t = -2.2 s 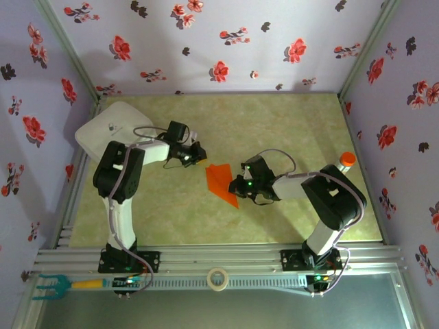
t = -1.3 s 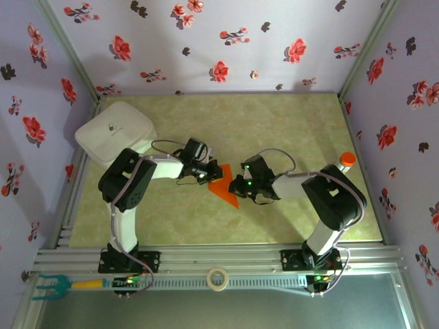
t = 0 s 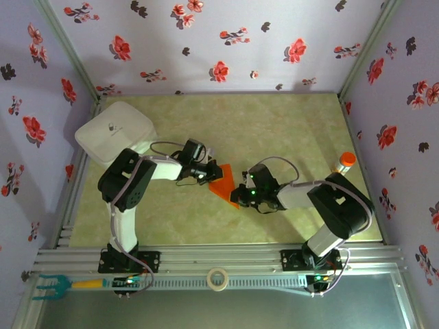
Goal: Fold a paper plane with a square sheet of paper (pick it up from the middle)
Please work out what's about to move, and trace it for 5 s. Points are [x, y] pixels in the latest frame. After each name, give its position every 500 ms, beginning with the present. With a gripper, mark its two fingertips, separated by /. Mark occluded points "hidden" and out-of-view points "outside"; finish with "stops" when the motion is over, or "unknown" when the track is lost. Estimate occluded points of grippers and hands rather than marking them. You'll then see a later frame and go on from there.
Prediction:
robot's left gripper: [223, 177]/[223, 177] [223, 177]/[223, 177] [223, 176]/[223, 176] [223, 176]/[223, 176] [222, 176]/[223, 176] [213, 170]/[213, 170] [209, 168]/[210, 167] [222, 171]/[222, 171] [221, 176]/[222, 176] stops
robot's right gripper: [230, 200]/[230, 200] [238, 208]/[238, 208] [244, 206]/[246, 207] [227, 186]/[228, 186] [227, 190]/[227, 191] [227, 190]/[227, 190] [227, 190]/[227, 190] [227, 190]/[227, 190] [227, 190]/[227, 190] [238, 195]/[244, 199] [237, 204]/[242, 208]

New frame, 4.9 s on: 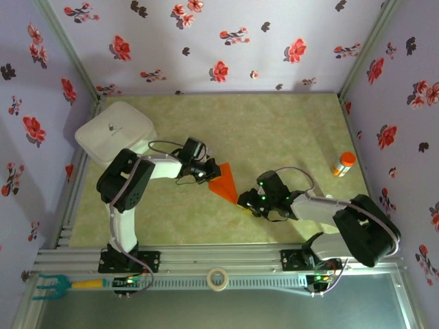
orange folded paper: [222, 182] [222, 182] [222, 182] [228, 177] [241, 165] [251, 153] [251, 152] [237, 173] [234, 179] stops
robot's left gripper: [221, 176]/[221, 175] [221, 176]/[221, 175] [221, 176]/[221, 175] [219, 171]/[226, 167] [189, 149]/[206, 145] [163, 154]/[186, 150] [149, 156]/[172, 150] [143, 157]/[166, 149] [146, 157]/[169, 150] [172, 162]/[188, 156] [194, 169]/[209, 166]
robot's right gripper: [238, 204]/[243, 208] [235, 199]/[239, 203] [233, 196]/[236, 198] [236, 193]/[237, 193] [246, 181]/[247, 181] [258, 173]/[259, 173] [260, 169]/[261, 169] [240, 192]/[241, 191] [229, 195]/[237, 190] [236, 187]/[238, 187] [231, 183]/[231, 184]

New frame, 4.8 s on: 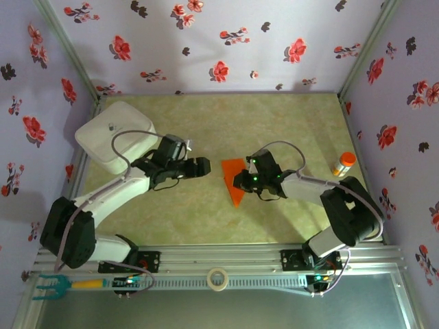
robot's left gripper: [193, 170]/[209, 167] [195, 167]/[208, 164] [204, 168]/[212, 166] [210, 162]/[217, 160] [235, 167]/[240, 165] [240, 173]/[245, 172] [234, 179]/[238, 177] stops
robot's right gripper: [234, 184]/[235, 184] [229, 185]/[229, 186] [230, 188]/[230, 188] [235, 177]/[237, 180] [266, 177]/[270, 181] [257, 185]/[262, 190] [252, 183]/[258, 188] [250, 180]/[255, 185] [248, 178]/[253, 184] [248, 171]/[252, 176] [246, 172]/[249, 176]

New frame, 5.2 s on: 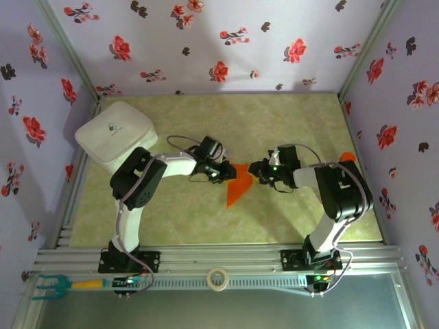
robot's left gripper: [234, 180]/[237, 178] [234, 180]/[237, 179] [229, 177]/[235, 175] [223, 173]/[231, 176] [230, 186]/[240, 197] [230, 187]/[238, 197] [230, 189]/[236, 195] [230, 189]/[235, 195] [229, 189]/[234, 194] [229, 189]/[232, 193] [230, 192]/[230, 192]

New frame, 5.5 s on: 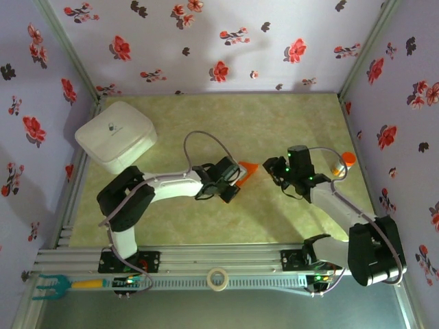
robot's right gripper: [265, 165]/[269, 171] [266, 171]/[270, 177] [261, 172]/[265, 177] [256, 173]/[259, 178] [252, 173]/[256, 178] [247, 176]/[248, 177] [239, 172]/[240, 172] [237, 171]/[237, 171] stops

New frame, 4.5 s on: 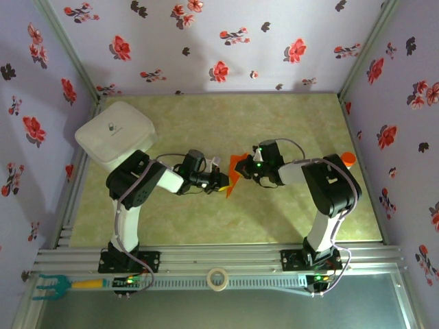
robot's left gripper: [232, 185]/[232, 185] [232, 185]/[232, 185] [232, 185]/[232, 185] [228, 186]/[231, 184] [228, 188]/[230, 187] [228, 190]/[229, 189] [227, 192]/[228, 192] [224, 194]/[226, 193] [233, 182]/[233, 182] [241, 186]/[242, 186] [239, 188]/[239, 188]

